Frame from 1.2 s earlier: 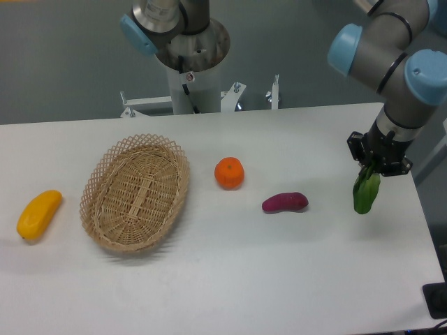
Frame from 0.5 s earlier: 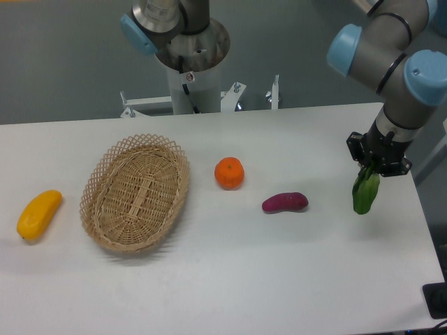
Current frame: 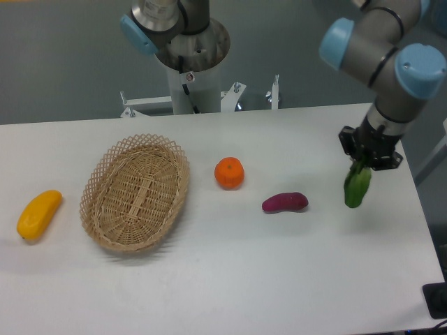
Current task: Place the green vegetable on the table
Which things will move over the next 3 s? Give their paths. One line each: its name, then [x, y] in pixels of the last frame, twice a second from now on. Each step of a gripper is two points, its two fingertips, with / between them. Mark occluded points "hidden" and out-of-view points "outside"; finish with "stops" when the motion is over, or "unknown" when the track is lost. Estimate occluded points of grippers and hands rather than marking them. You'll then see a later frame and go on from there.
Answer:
green bok choy: [358, 182] [314, 164] [293, 157] [270, 156] stops
gripper: [361, 171]/[358, 169] [312, 150]/[309, 148] [294, 150]/[285, 142] [297, 157]/[273, 132] [317, 159]/[291, 134] [354, 169]/[323, 146] [383, 179]/[348, 157]

